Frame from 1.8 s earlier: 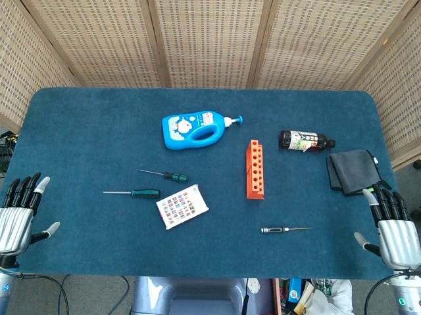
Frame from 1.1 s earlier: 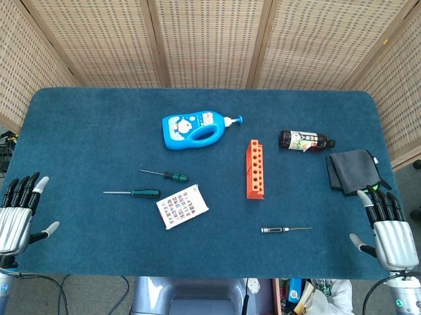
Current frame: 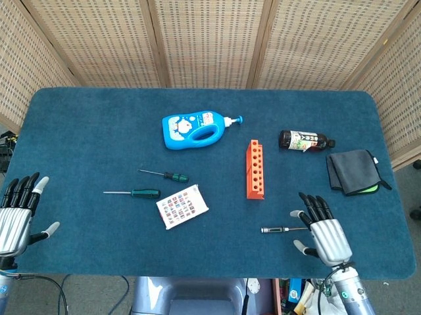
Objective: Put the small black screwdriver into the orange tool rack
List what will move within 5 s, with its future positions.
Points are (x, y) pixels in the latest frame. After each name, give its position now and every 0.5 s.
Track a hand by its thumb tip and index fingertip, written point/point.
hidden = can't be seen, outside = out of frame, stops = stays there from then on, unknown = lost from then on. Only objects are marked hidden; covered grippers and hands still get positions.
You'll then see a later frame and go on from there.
right robot hand: (295, 242)/(291, 214) (274, 240)/(270, 220) (273, 237)/(270, 219) (272, 234)/(270, 217) (271, 234)/(270, 219) (269, 235)/(268, 220) (267, 235)/(266, 221) (267, 233)/(266, 223) (267, 233)/(267, 225) (267, 234)/(267, 226) (270, 226)/(272, 219)

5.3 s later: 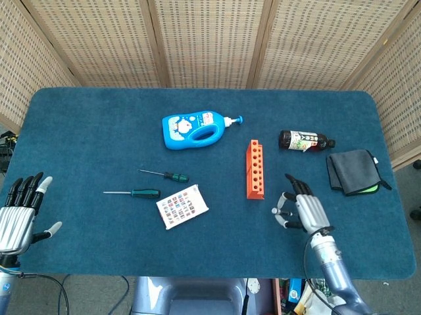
small black screwdriver: (290, 214) (295, 183) (285, 172) (276, 164) (275, 156) (275, 152) (273, 151) (270, 149) (267, 146) (272, 144) (275, 147)
left robot hand: (60, 223)/(51, 178) (62, 222)/(53, 178) (65, 222)/(55, 177) (68, 220)/(60, 175) (69, 219)/(61, 174) (70, 218)/(62, 173) (71, 216)/(64, 172) stops
right robot hand: (276, 215)/(278, 208) (293, 182)/(297, 174) (287, 167)/(292, 159) (282, 155)/(286, 147) (283, 145)/(288, 137) (283, 141)/(288, 133) (279, 140)/(283, 133) (276, 137)/(281, 131) (274, 133)/(278, 127) (278, 133)/(282, 126) (282, 135)/(285, 129)

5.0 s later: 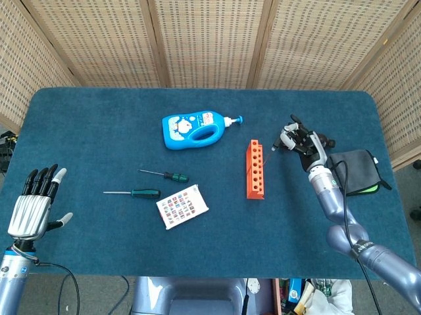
small black screwdriver: (275, 147) (273, 148) (272, 150) (271, 147) (269, 144) (266, 145) (268, 147) (268, 149) (268, 152) (267, 157) (267, 158)
right robot hand: (282, 135)/(285, 129) (279, 137)/(283, 131) (279, 138)/(282, 132) (277, 136)/(281, 129) (276, 132)/(279, 125) (272, 133)/(276, 127) (275, 135)/(279, 128) (276, 137)/(280, 131) (277, 143)/(282, 137) (278, 151)/(284, 146) (276, 152)/(282, 146)

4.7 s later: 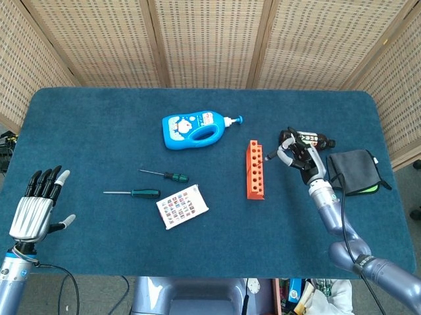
small black screwdriver: (268, 157) (266, 159) (261, 161) (257, 162) (253, 163) (253, 163) (254, 163) stops
right robot hand: (278, 152)/(284, 146) (275, 153)/(280, 147) (269, 156)/(274, 150) (263, 158)/(267, 152) (258, 158)/(262, 151) (257, 158)/(261, 151) (257, 159)/(261, 151) (257, 161)/(261, 153) stops

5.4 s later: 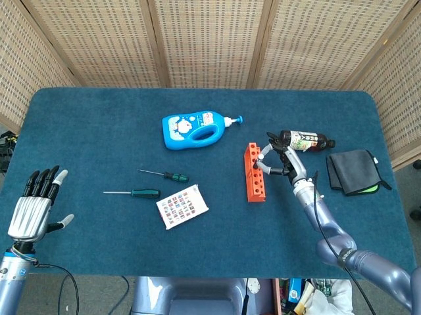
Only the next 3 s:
right robot hand: (257, 163)/(261, 155) (258, 164)/(262, 157) (257, 165)/(261, 158) (255, 167)/(257, 153) (254, 171)/(255, 145) (274, 176)/(278, 142) (317, 195)/(324, 155)

